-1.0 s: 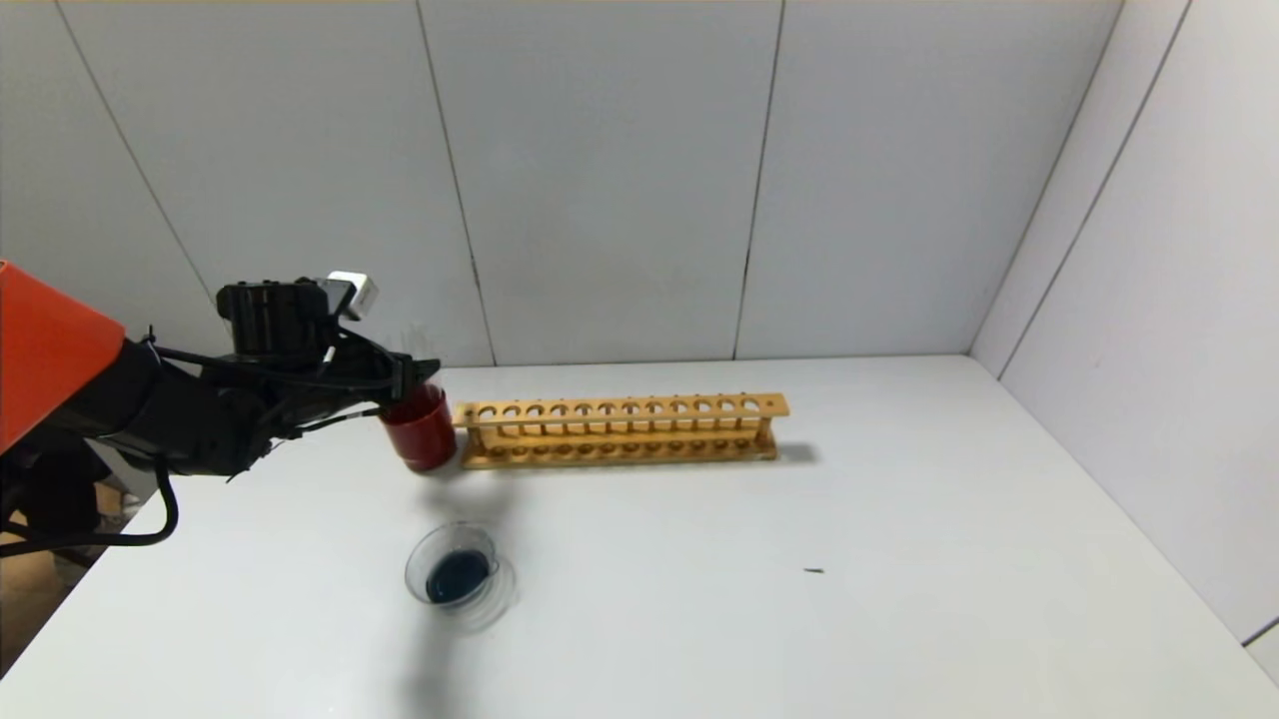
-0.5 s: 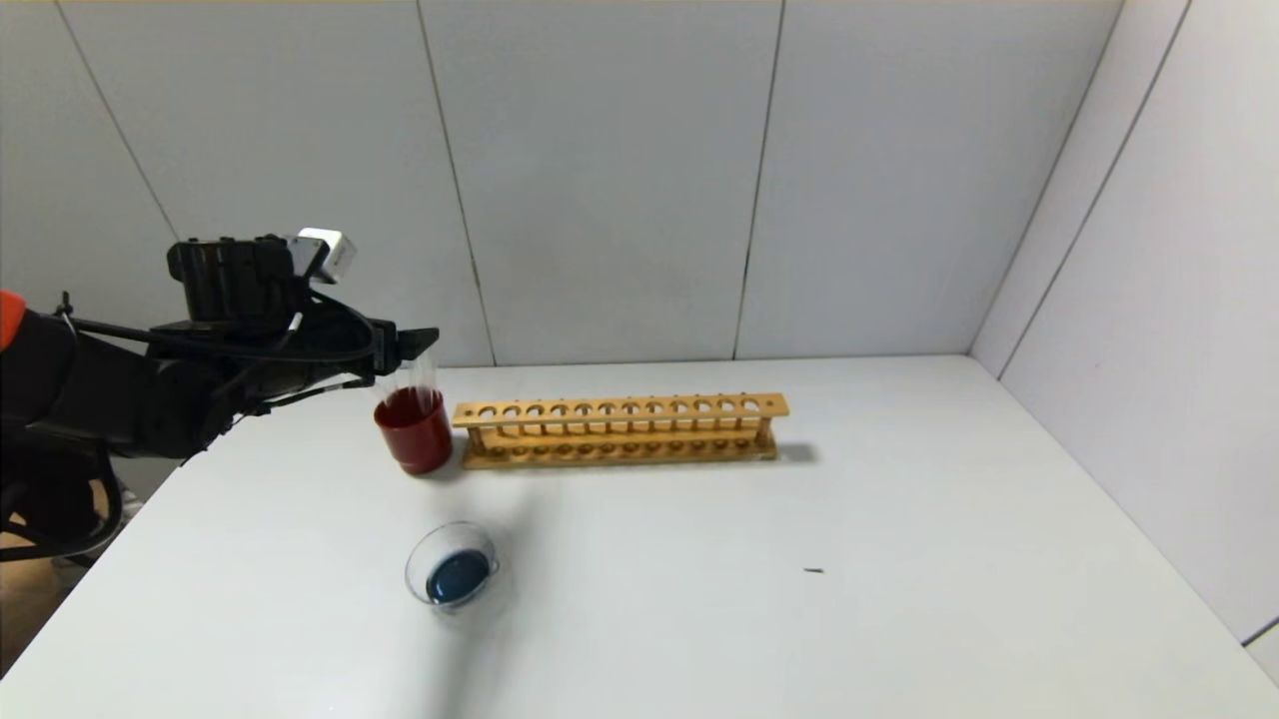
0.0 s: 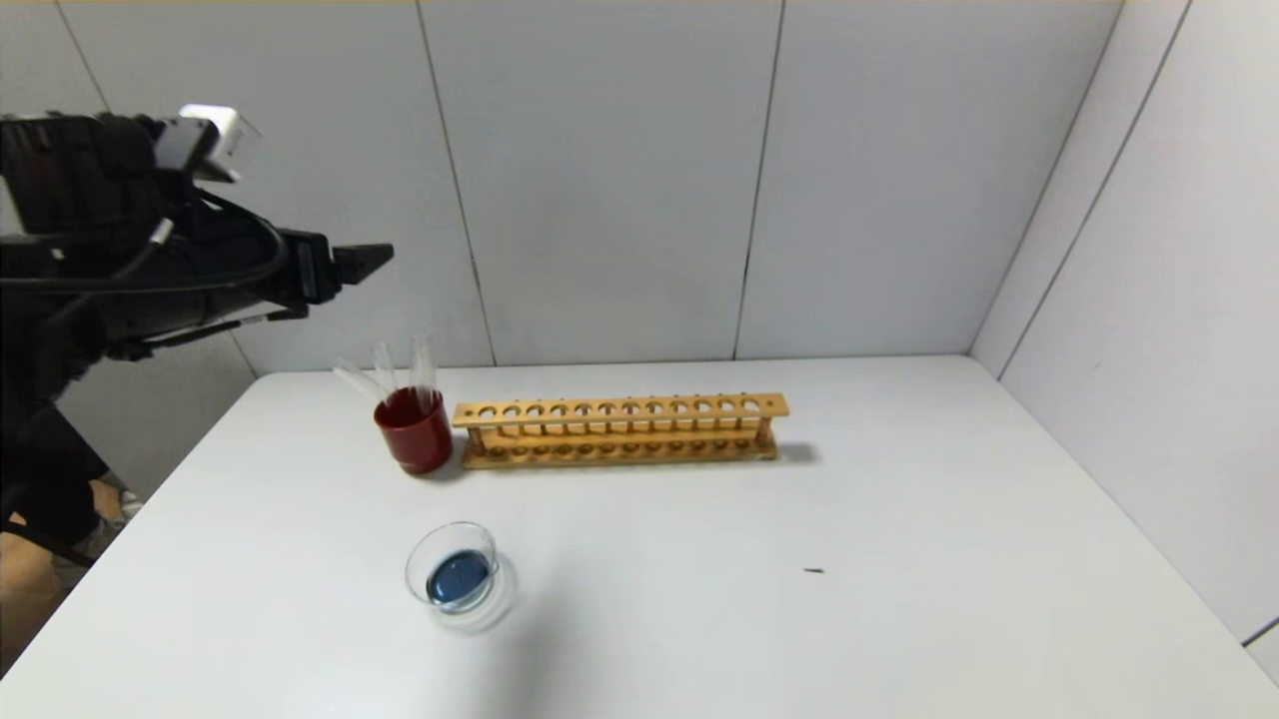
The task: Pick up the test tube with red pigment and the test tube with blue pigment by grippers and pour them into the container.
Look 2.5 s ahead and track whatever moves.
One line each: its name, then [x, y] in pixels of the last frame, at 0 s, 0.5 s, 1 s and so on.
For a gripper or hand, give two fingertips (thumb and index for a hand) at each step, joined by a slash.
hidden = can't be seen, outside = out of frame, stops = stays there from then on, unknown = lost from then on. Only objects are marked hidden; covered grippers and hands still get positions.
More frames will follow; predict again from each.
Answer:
human hand: outside outside [14, 396]/[18, 407] [32, 403]/[36, 415] [46, 403]/[46, 413] [37, 390]/[44, 401]
robot's left gripper: [270, 214]/[369, 224] outside/[55, 164] outside outside outside outside

